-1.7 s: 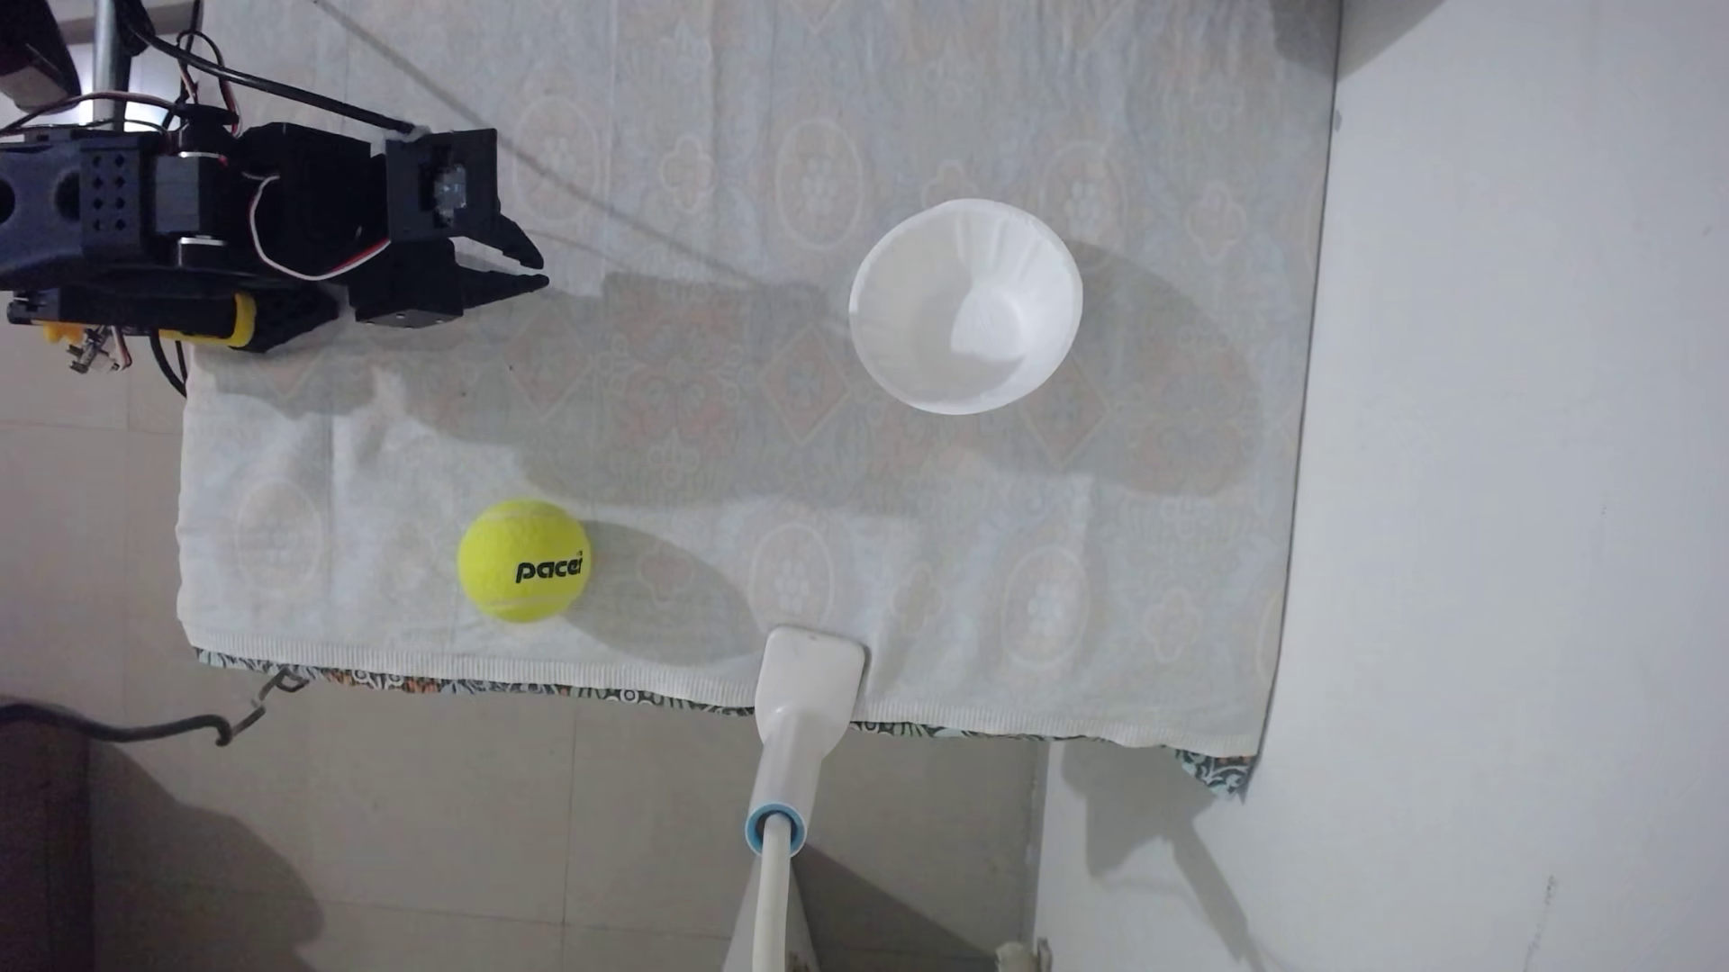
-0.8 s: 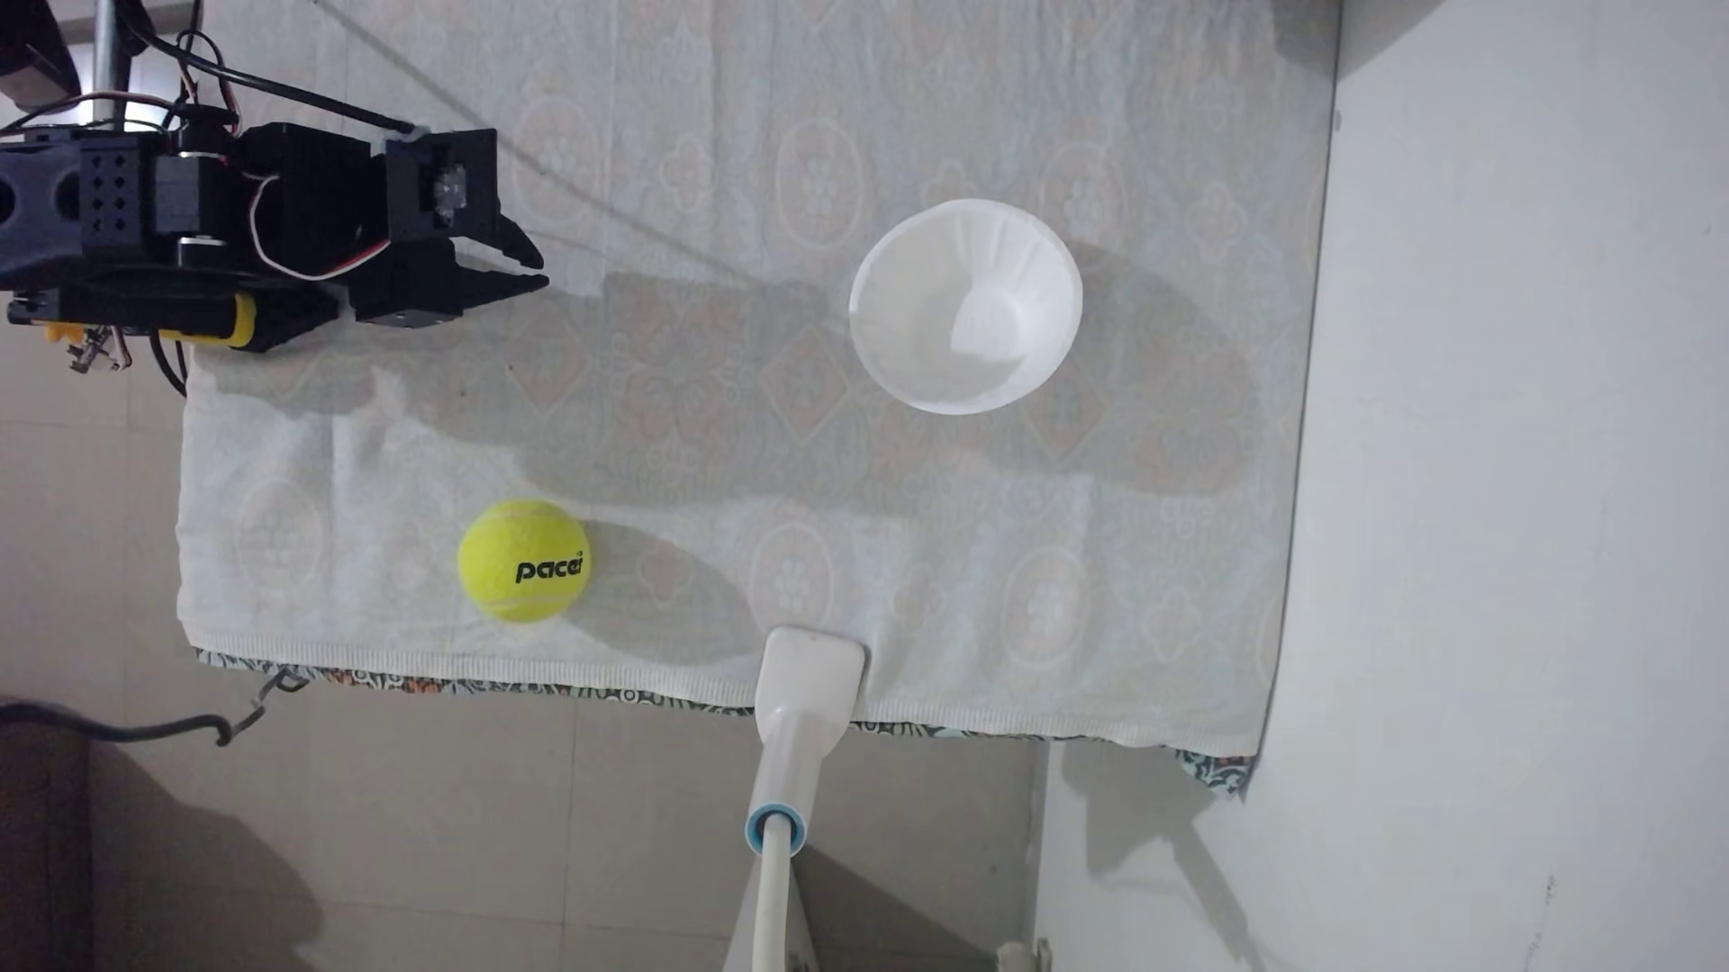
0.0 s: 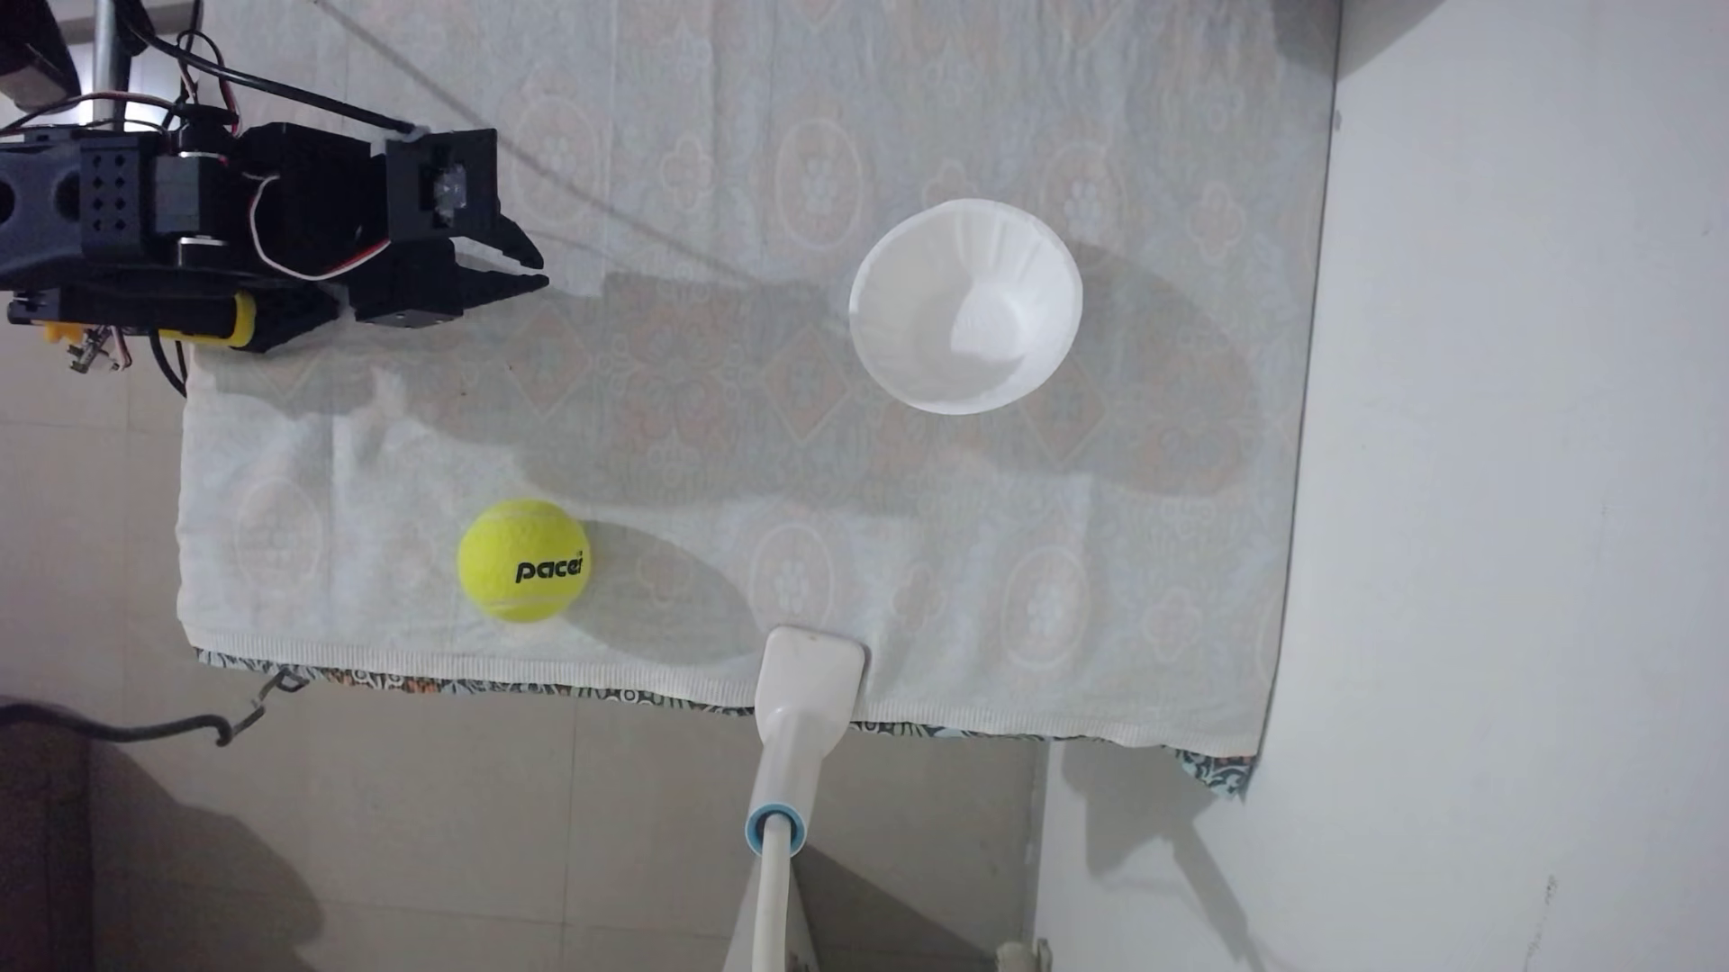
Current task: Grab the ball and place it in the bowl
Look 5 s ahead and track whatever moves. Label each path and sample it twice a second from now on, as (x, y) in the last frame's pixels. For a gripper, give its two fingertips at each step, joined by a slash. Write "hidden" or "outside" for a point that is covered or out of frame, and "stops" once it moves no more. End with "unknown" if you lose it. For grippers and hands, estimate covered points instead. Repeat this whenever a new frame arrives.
black robot gripper: (543, 265)/(546, 281) (543, 265)/(546, 281) (543, 265)/(546, 281) (543, 265)/(546, 281) (541, 265)/(545, 281) (535, 263)/(541, 279) (523, 254)/(529, 271) (509, 264)/(513, 280) (493, 299)/(497, 317) (480, 343)/(484, 363) (485, 414)/(484, 436)

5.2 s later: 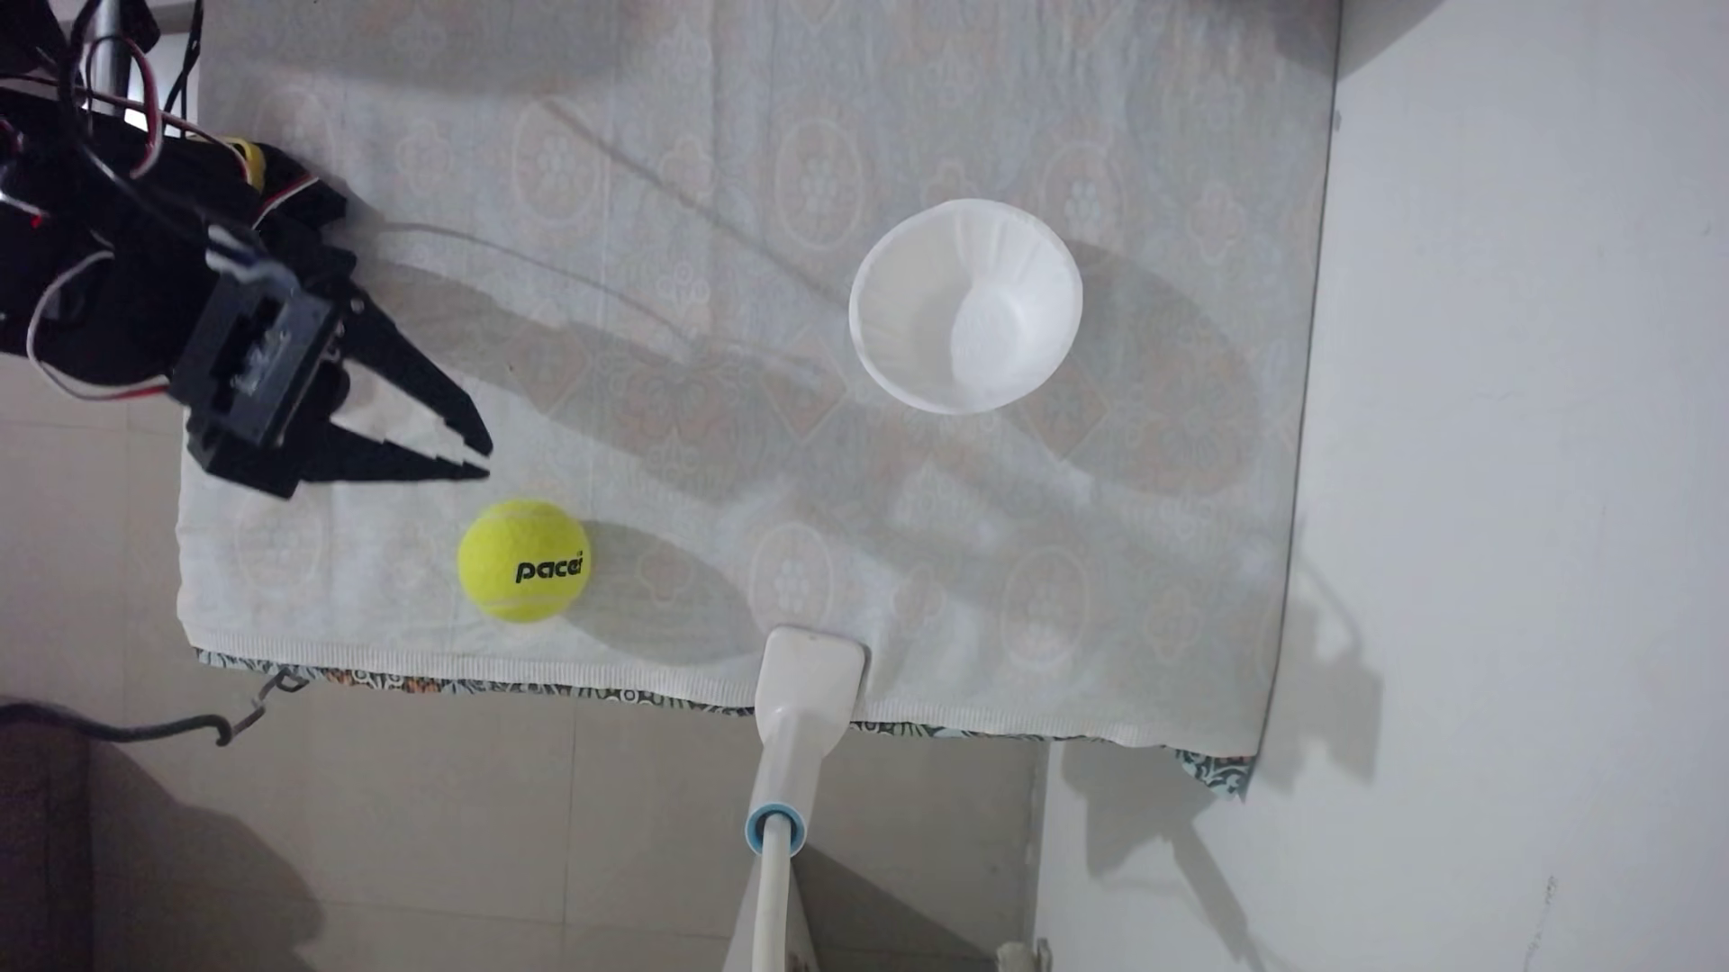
black robot gripper: (489, 451)/(486, 472) (498, 536)/(493, 558) (515, 605)/(499, 635) (559, 589)/(504, 662) (570, 550)/(482, 677) (567, 528)/(482, 674) (559, 510)/(487, 665) (557, 500)/(490, 657) (558, 498)/(492, 651) stops

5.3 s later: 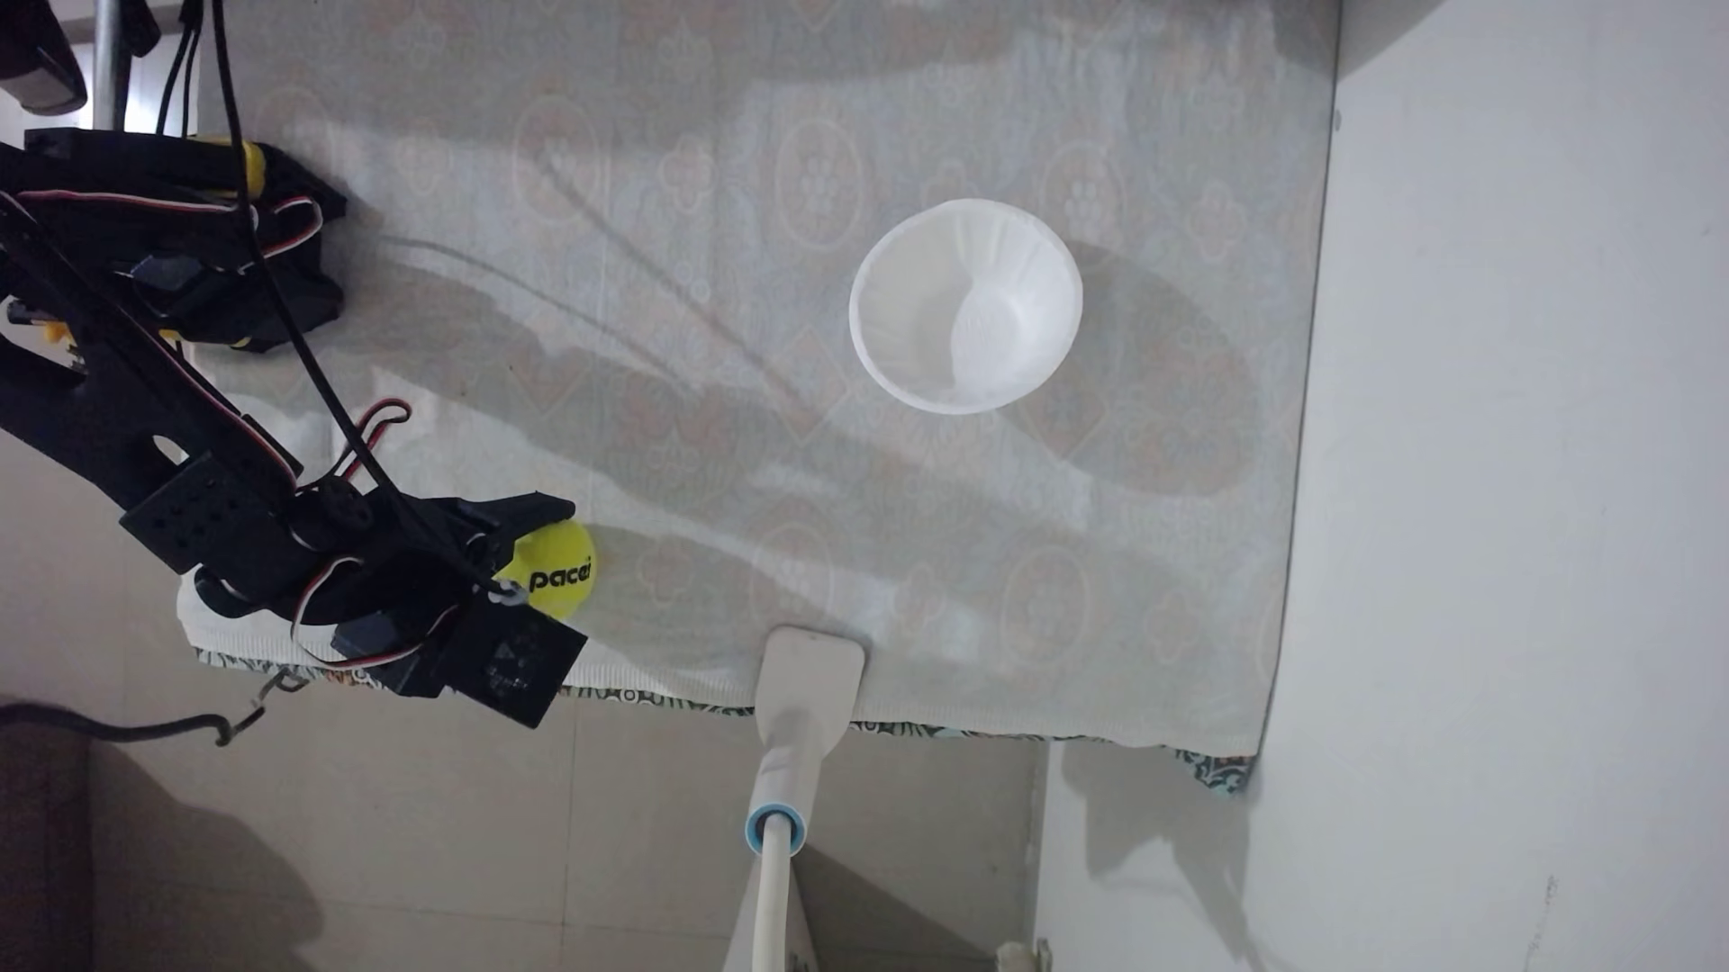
yellow tennis ball: (530, 567) (535, 570) (516, 540) (511, 556) (529, 528) (551, 479) (594, 393) (657, 295) (739, 249) (823, 242) (902, 235)
black robot gripper: (573, 508)/(508, 643) (575, 513)/(516, 645) (554, 486)/(505, 616) (559, 500)/(492, 629) (578, 466)/(507, 599) (600, 413)/(530, 552) (636, 318)/(582, 472) (686, 209)/(655, 376) (760, 161)/(741, 328) (843, 157)/(826, 319) (924, 154)/(905, 310)

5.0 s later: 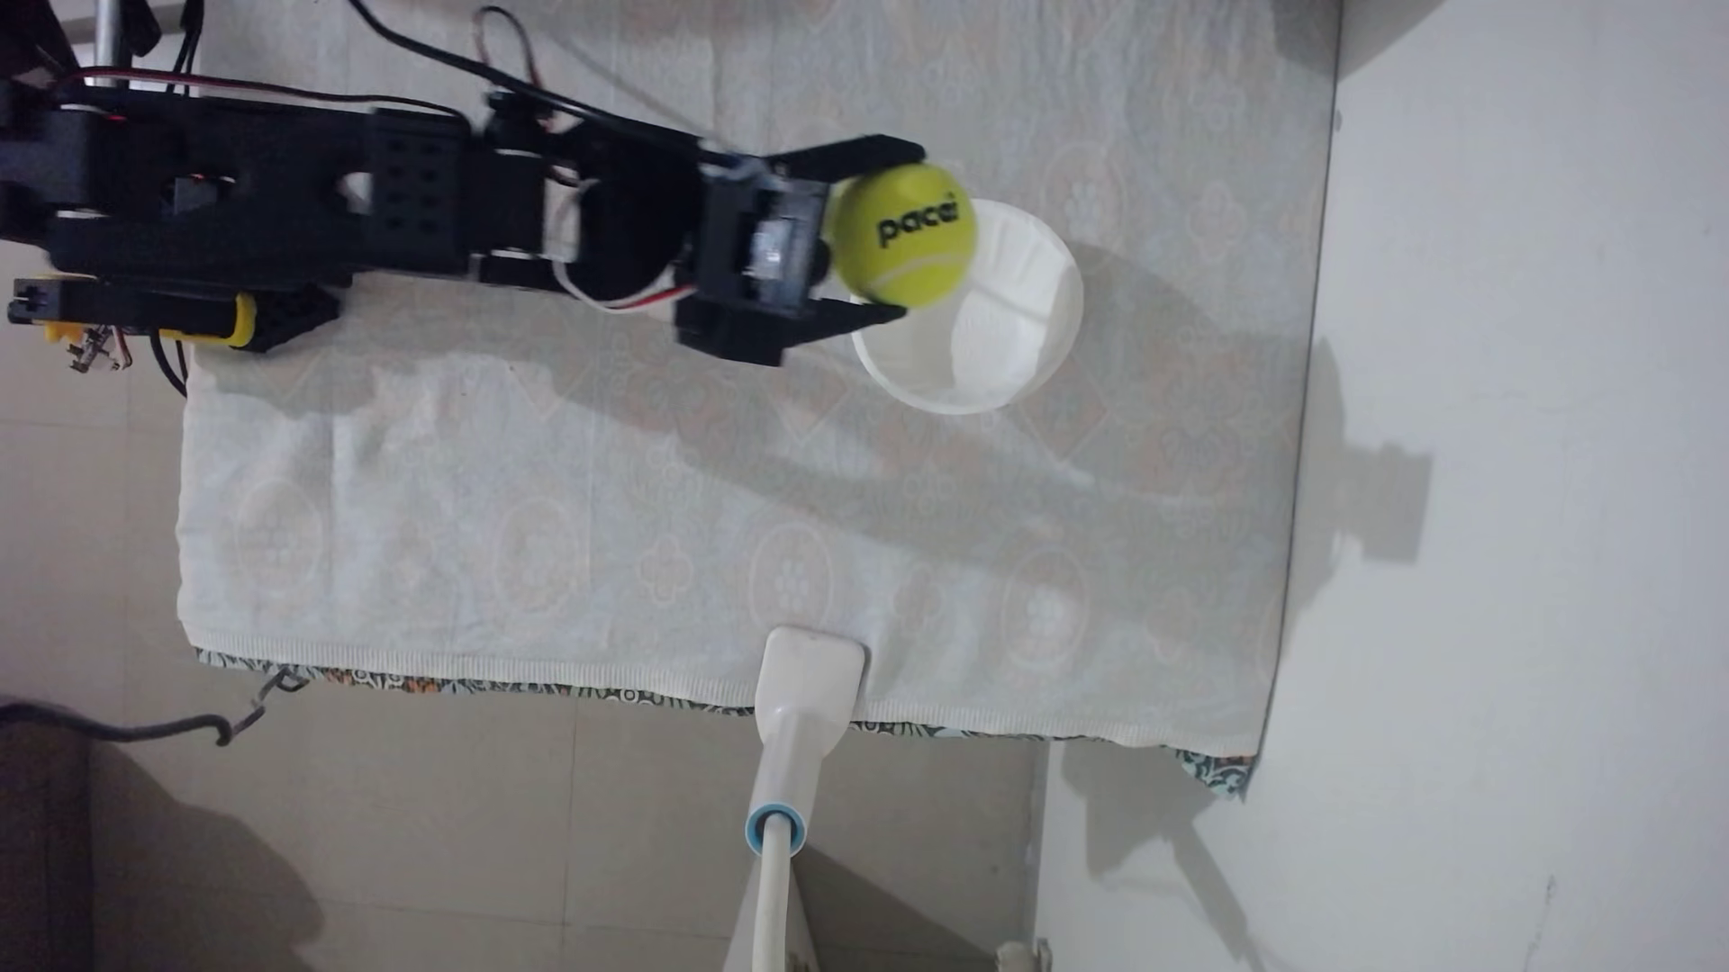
yellow tennis ball: (902, 235) (978, 327) (970, 343) (954, 316) (954, 237) (984, 245) stops
white bowl: (964, 308) (964, 308) (964, 308) (967, 316) (970, 269) (991, 274) (978, 267) stops
black robot gripper: (924, 154)/(905, 310) (1000, 248)/(973, 394) (997, 273)/(967, 410) (994, 240)/(970, 408) (978, 196)/(970, 402) (971, 186)/(962, 398) (911, 195)/(896, 371) (792, 146)/(783, 270) (705, 186)/(702, 254) (645, 229)/(649, 256) (602, 256)/(608, 273)

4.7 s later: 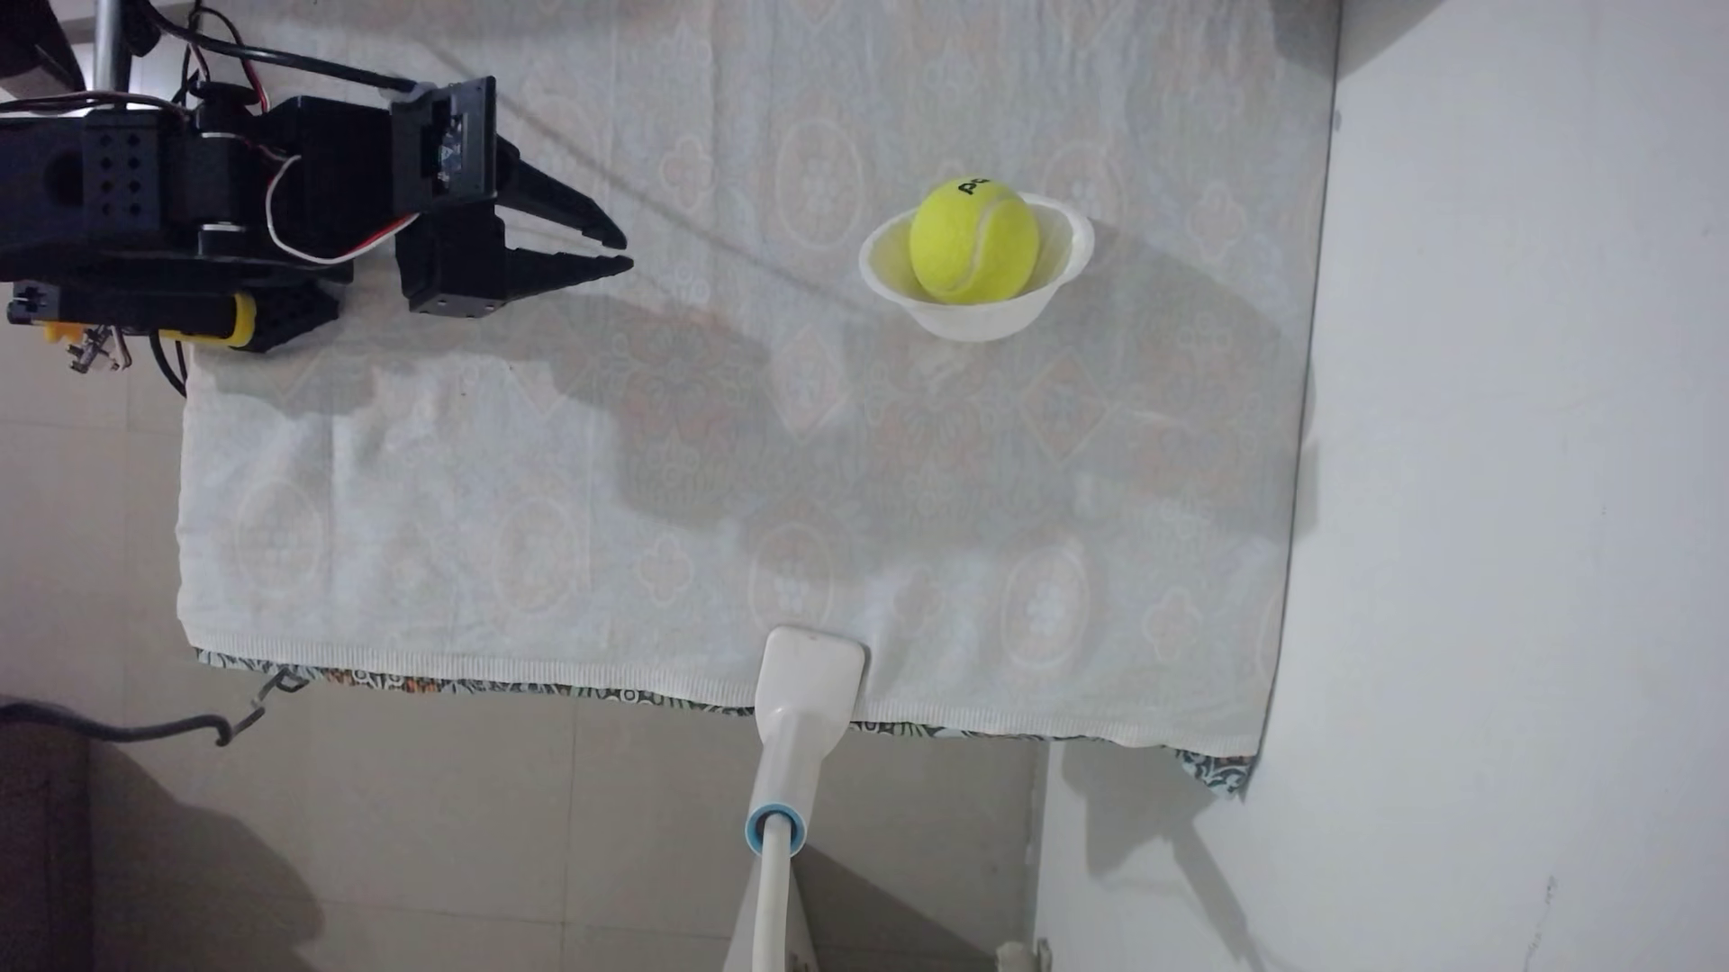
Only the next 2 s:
black robot gripper: (627, 243)/(632, 262) (586, 265)/(592, 281) (567, 248)/(573, 265) (551, 254)/(557, 270) (546, 262)/(551, 278)

